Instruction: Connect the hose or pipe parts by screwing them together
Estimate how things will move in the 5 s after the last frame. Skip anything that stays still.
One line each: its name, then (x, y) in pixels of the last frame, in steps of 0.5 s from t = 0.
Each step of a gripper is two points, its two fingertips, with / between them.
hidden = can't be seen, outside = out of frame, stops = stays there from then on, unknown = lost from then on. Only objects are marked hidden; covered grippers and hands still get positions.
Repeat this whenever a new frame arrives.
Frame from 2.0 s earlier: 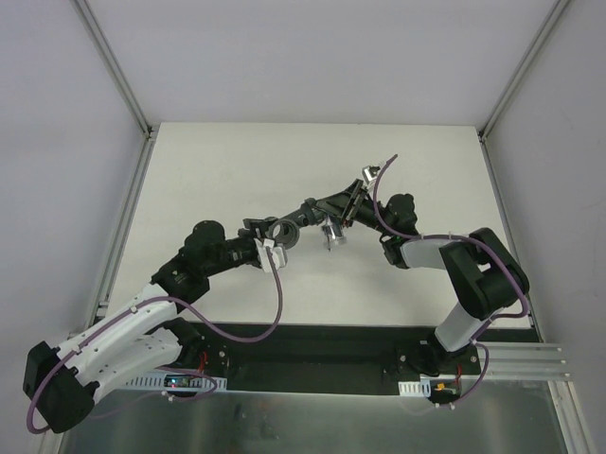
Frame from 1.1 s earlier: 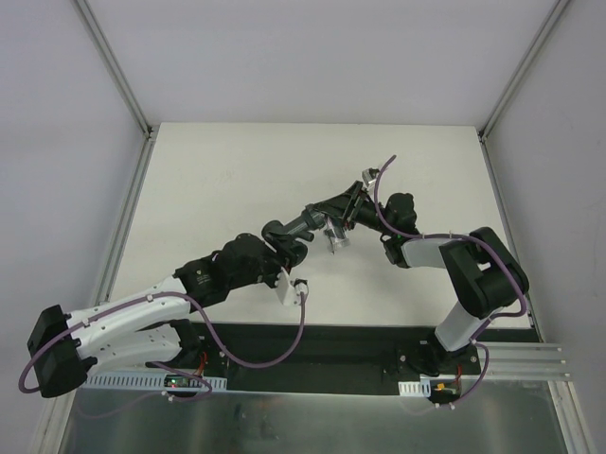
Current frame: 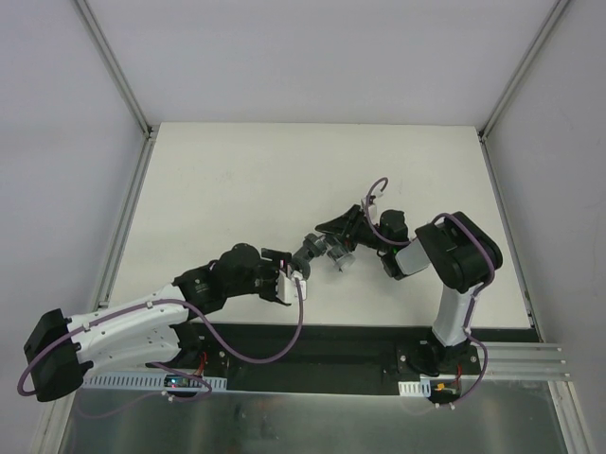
robot's left gripper: (290, 256)/(290, 280) (286, 254)/(292, 280) (270, 236)/(289, 256) (259, 241)/(276, 242) (265, 260)/(279, 258) (279, 266)/(281, 265) (279, 251)/(280, 252) (281, 251)/(288, 259) (270, 252)/(294, 269) (257, 267)/(280, 265) (265, 250)/(283, 250)

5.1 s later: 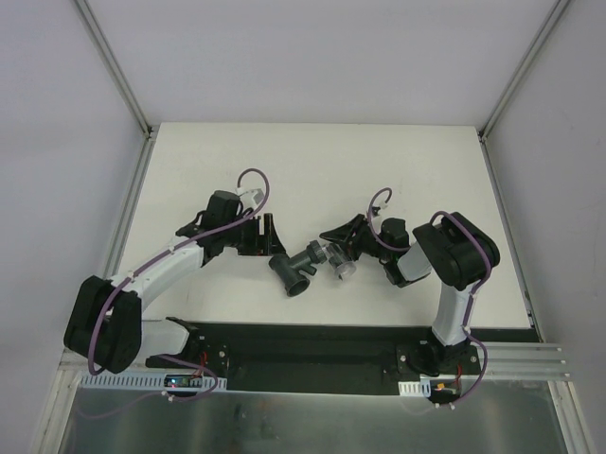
grey tee pipe fitting: (297, 268) (297, 268) (300, 270) (303, 274) (304, 276) (303, 268) (295, 261) (288, 256) (289, 251) stops
clear elbow pipe: (339, 260) (339, 260) (339, 260) (340, 262) (342, 264) (342, 260) (333, 257) (325, 257) (323, 253) stops
robot's left gripper: (267, 249)/(284, 250) (273, 252)/(288, 253) (281, 259)/(291, 260) (286, 270)/(295, 269) (290, 274)/(293, 273) (292, 259)/(293, 259) (285, 253)/(286, 253) (279, 250)/(280, 250) (279, 239)/(280, 240) (278, 239)/(278, 240) (279, 245)/(280, 246)
robot's right gripper: (320, 235)/(323, 244) (320, 235)/(323, 244) (320, 235)/(323, 244) (320, 236)/(323, 245) (320, 238)/(323, 247) (324, 235)/(326, 244) (332, 223)/(334, 235) (329, 226)/(345, 200) (329, 264)/(335, 227) (320, 263)/(320, 226) (320, 263)/(317, 228)

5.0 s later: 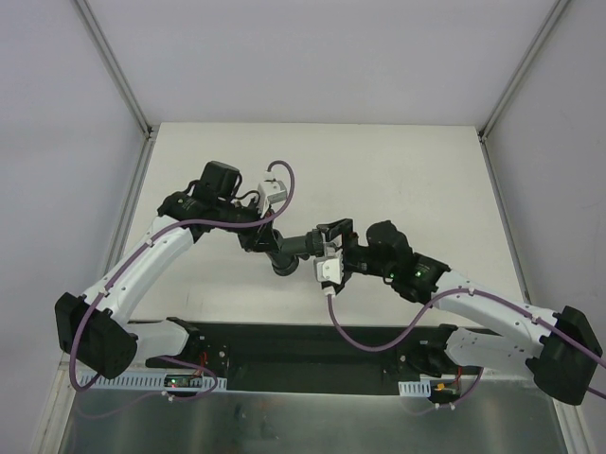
grey tee pipe fitting: (292, 250) (293, 252) (293, 252) (296, 244) (299, 255) (299, 260) (299, 264) (296, 250) (296, 245) (299, 254) (301, 259)
clear elbow pipe: (328, 252) (327, 257) (326, 263) (328, 256) (334, 262) (335, 267) (335, 271) (330, 261) (329, 255) (333, 259) (338, 260)
robot's left gripper: (280, 246)/(281, 247) (281, 249)/(282, 251) (281, 247)/(282, 248) (281, 242)/(282, 244) (286, 250)/(287, 252) (290, 254)/(290, 256) (290, 258)/(290, 259) (286, 243)/(287, 245) (286, 241)/(287, 243) (288, 244)/(289, 245) (291, 245)/(291, 246)
robot's right gripper: (319, 263)/(316, 228) (314, 261)/(312, 235) (311, 264)/(314, 239) (311, 244)/(316, 237) (332, 230)/(346, 203) (330, 273)/(332, 232) (325, 271)/(323, 251) (316, 257)/(321, 239) (324, 219)/(328, 213) (333, 248)/(347, 208) (328, 271)/(327, 234)

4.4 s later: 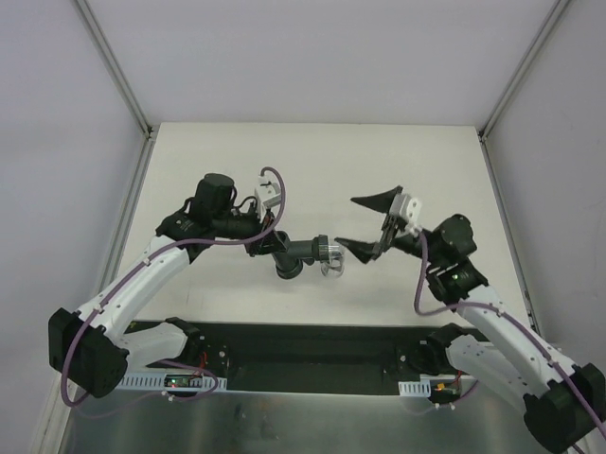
grey tee pipe fitting: (298, 253) (301, 258) (299, 260) (297, 253) (296, 240) (298, 249) (300, 257) (299, 259) (295, 253) (294, 255) (299, 256)
clear elbow pipe: (332, 259) (338, 260) (336, 264) (329, 271) (328, 257) (332, 259) (336, 261) (335, 264) (328, 268) (328, 264) (337, 259)
robot's right gripper: (335, 236)/(351, 199) (329, 271)/(330, 233) (323, 268)/(323, 243) (316, 267)/(322, 248) (313, 238)/(315, 236) (330, 235)/(344, 204) (320, 271)/(323, 233) (318, 269)/(318, 242) (310, 267)/(316, 247) (313, 242)/(322, 228) (326, 265)/(336, 225)

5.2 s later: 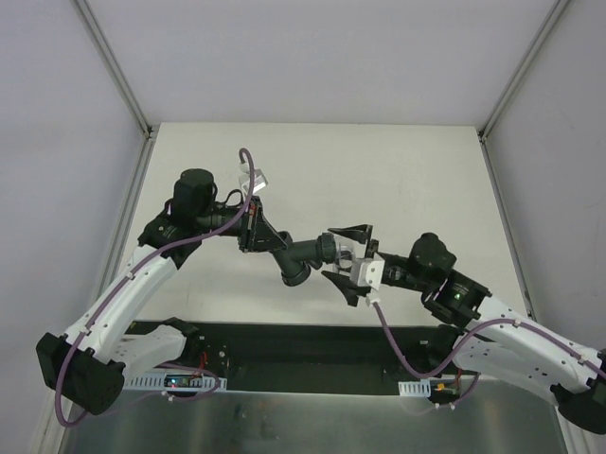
grey tee pipe fitting: (302, 255) (300, 258) (292, 250) (292, 250) (297, 256) (298, 261) (296, 262) (294, 263) (292, 263) (298, 259) (298, 261)
clear elbow pipe: (342, 257) (338, 262) (328, 267) (324, 264) (334, 262) (337, 265) (334, 268) (329, 272) (326, 274) (333, 266) (332, 270)
robot's right gripper: (321, 271)/(328, 231) (317, 266)/(317, 239) (308, 261)/(313, 237) (313, 246)/(322, 227) (328, 262)/(342, 221) (321, 269)/(321, 243) (313, 272)/(314, 245) (310, 277)/(312, 254) (312, 275)/(313, 254) (319, 271)/(322, 247) (319, 274)/(322, 250)

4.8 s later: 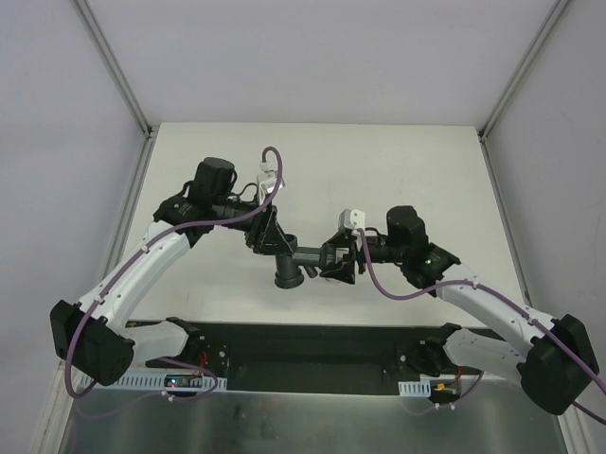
grey tee pipe fitting: (299, 259) (294, 265) (294, 256) (296, 260) (298, 264) (299, 266) (296, 263) (291, 259) (277, 262) (273, 271) (271, 275)
clear elbow pipe: (334, 266) (328, 277) (328, 267) (330, 267) (336, 266) (340, 268) (333, 269) (325, 270) (303, 276) (304, 288) (303, 294)
robot's left gripper: (290, 240)/(294, 250) (293, 252)/(293, 253) (284, 243)/(285, 245) (285, 250)/(285, 251) (290, 245)/(291, 246) (291, 246)/(291, 246) (291, 245)/(292, 246) (285, 244)/(285, 246) (283, 240)/(284, 241) (279, 226)/(284, 229) (247, 227)/(261, 231)
robot's right gripper: (320, 271)/(322, 247) (317, 277)/(318, 257) (312, 252)/(313, 244) (331, 247)/(343, 210) (328, 279)/(329, 241) (326, 271)/(325, 247) (319, 273)/(321, 248) (314, 260)/(312, 249) (333, 246)/(347, 211) (320, 272)/(330, 234) (288, 300)/(296, 268)

